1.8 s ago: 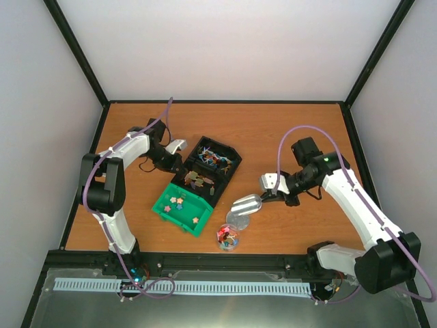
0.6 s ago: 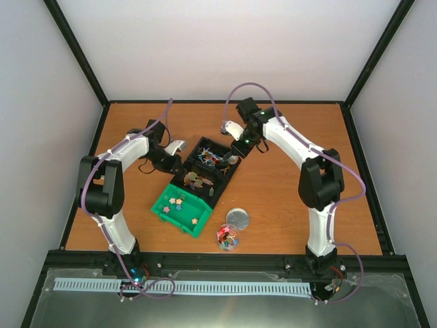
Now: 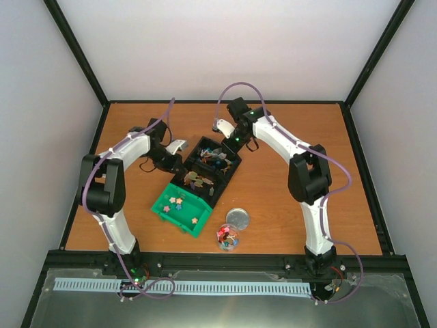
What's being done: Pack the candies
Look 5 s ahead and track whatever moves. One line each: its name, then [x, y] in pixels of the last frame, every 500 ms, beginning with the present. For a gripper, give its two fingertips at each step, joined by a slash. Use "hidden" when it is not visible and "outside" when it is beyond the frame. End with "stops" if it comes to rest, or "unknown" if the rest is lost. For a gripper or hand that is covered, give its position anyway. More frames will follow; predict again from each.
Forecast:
metal scoop: [220, 153] [216, 154] [214, 159] [216, 158] [219, 159] [217, 164] [227, 197] [239, 214] [249, 225] [249, 223] [244, 203]
robot's right gripper: [224, 153]/[225, 152] [221, 157]/[221, 156] [221, 162]/[221, 162] [224, 162]/[224, 162] [231, 164]/[231, 163] [232, 165]/[232, 164] [244, 192]/[243, 191] [257, 219]/[256, 217] [262, 220]/[262, 219] [262, 220]/[261, 218] [256, 198]/[256, 197]

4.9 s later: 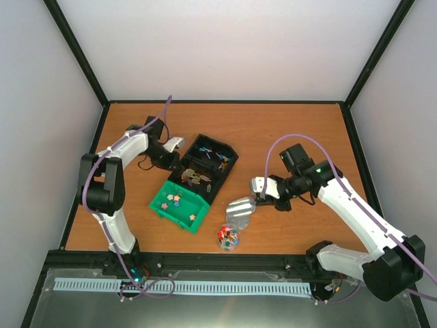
green and black candy bins: [194, 183] [187, 170] [181, 160] stops
metal scoop: [244, 206] [246, 178] [249, 155] [254, 156] stops
clear candy jar: [228, 237] [228, 237] [228, 237] [228, 237] [228, 237] [228, 237] [228, 237] [228, 237] [228, 237] [229, 234] [234, 224]
round silver lid: [238, 219] [238, 219] [238, 219] [238, 219] [238, 219] [238, 219] [238, 218] [242, 206] [247, 193] [255, 180] [255, 173]
robot's left gripper: [178, 169]/[180, 170] [167, 151]/[169, 152] [155, 138]/[173, 141] [146, 125]/[168, 132] [146, 134]/[167, 144] [153, 161]/[170, 176] [163, 168]/[176, 186] [191, 190]/[193, 218] [227, 219]/[216, 248] [234, 228]/[222, 253] [234, 205]/[229, 230]
robot's right gripper: [257, 203]/[257, 202] [258, 167]/[259, 166] [256, 156]/[256, 155] [255, 162]/[261, 156] [252, 164]/[262, 150] [244, 206]/[249, 194] [242, 210]/[245, 200] [244, 201]/[244, 200] [252, 185]/[253, 185] [262, 174]/[262, 173] [263, 166]/[264, 165]

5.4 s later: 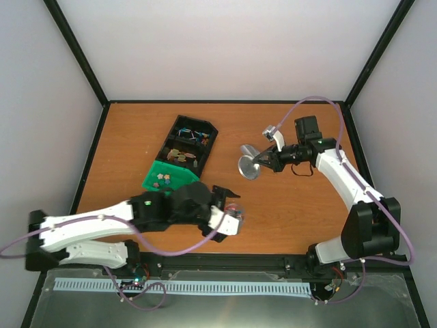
round silver lid: [249, 167] [243, 184] [237, 204] [235, 196] [233, 190] [236, 188] [238, 179] [238, 180] [240, 181] [239, 186] [236, 196]
robot's left gripper: [239, 196]/[234, 229] [235, 184]/[225, 211] [237, 198]/[233, 207] [230, 194]/[229, 198] [230, 188]/[231, 189] [232, 186]/[232, 188] [225, 164]/[230, 190] [237, 168]/[232, 198] [241, 171]/[235, 200] [242, 173]/[236, 199] [237, 183]/[235, 208]
robot's right gripper: [255, 160]/[255, 160] [242, 186]/[242, 186] [236, 196]/[236, 196] [246, 187]/[246, 181] [248, 188]/[249, 176] [242, 188]/[242, 186] [244, 180]/[244, 179] [243, 182]/[243, 181] [243, 183]/[243, 183] [243, 183]/[243, 183] [245, 188]/[250, 182]

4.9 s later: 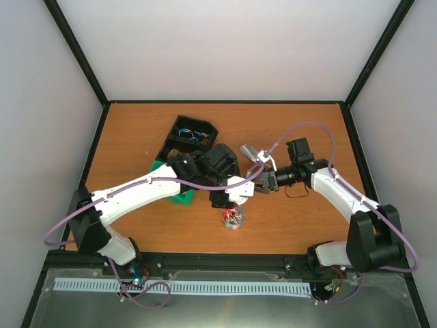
clear candy jar: [234, 217] [234, 217] [234, 217] [234, 217] [233, 218] [231, 212] [228, 205] stops
round silver lid: [237, 192] [234, 208] [235, 213] [236, 214] [234, 216] [231, 210] [228, 202] [226, 198] stops
robot's left gripper: [239, 179]/[236, 204] [233, 198]/[234, 220] [235, 201]/[237, 222] [236, 201]/[239, 222] [233, 203]/[235, 225] [233, 205]/[236, 226] [226, 189]/[232, 208] [223, 186]/[230, 207] [219, 181]/[226, 204] [207, 173]/[216, 196] [209, 184]/[214, 201]
robot's right gripper: [245, 186]/[247, 183] [253, 181]/[265, 167] [256, 173]/[272, 159] [257, 172]/[273, 159] [258, 172]/[274, 159] [258, 172]/[274, 159] [258, 167]/[276, 154] [252, 182]/[264, 169] [250, 182]/[262, 167] [245, 190]/[256, 173] [235, 197]/[244, 178]

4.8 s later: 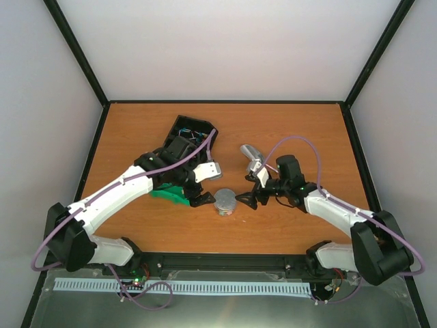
robot's left gripper: [207, 177]/[214, 201] [215, 190]/[216, 198] [218, 195]/[219, 202] [219, 192]/[220, 201] [219, 183]/[221, 195] [217, 184]/[219, 197] [215, 188]/[217, 202] [217, 199]/[217, 212] [220, 202]/[218, 216] [221, 203]/[219, 216] [207, 199]/[206, 212]
robot's right gripper: [236, 197]/[246, 178] [235, 193]/[241, 181] [231, 195]/[234, 189] [228, 201]/[234, 184] [231, 209]/[239, 189] [229, 211]/[235, 191] [229, 217]/[235, 196] [223, 223]/[227, 200] [221, 221]/[225, 200] [221, 219]/[225, 201] [220, 214]/[225, 196]

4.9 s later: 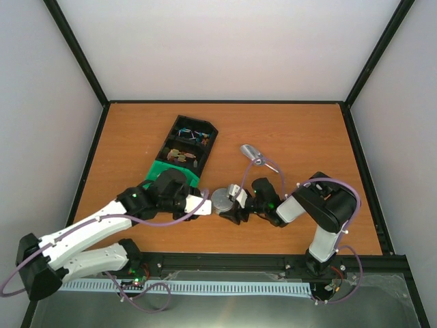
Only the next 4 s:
robot's left gripper: [205, 198]/[204, 212] [222, 203]/[220, 214] [223, 203]/[222, 208] [217, 202]/[217, 206] [211, 203]/[211, 210] [223, 208]/[222, 215] [216, 205]/[216, 209] [203, 199]/[203, 203] [221, 204]/[219, 213]

